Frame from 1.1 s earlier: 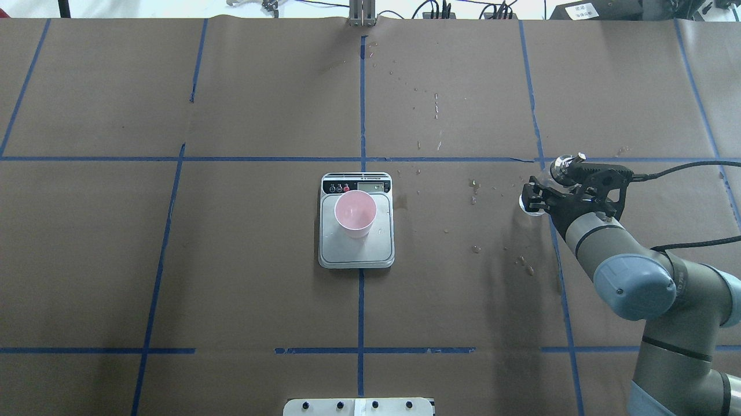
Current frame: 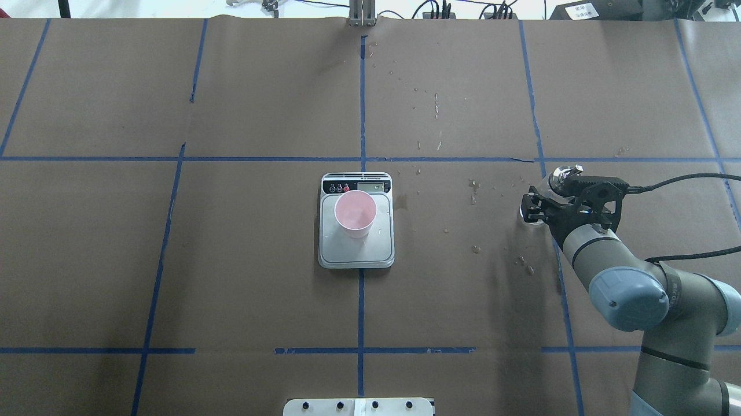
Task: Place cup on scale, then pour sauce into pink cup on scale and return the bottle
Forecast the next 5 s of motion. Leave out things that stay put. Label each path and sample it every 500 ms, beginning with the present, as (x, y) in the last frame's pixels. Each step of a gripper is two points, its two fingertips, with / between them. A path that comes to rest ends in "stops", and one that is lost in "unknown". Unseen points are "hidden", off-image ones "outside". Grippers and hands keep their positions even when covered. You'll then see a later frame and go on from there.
black robot gripper: (531, 188)/(557, 185) (531, 189)/(558, 185) (528, 190)/(562, 184) (526, 191)/(565, 185) (527, 195)/(567, 189) (531, 209)/(573, 203) (550, 221)/(593, 219) (580, 235)/(628, 234) (631, 224)/(681, 214) outside outside

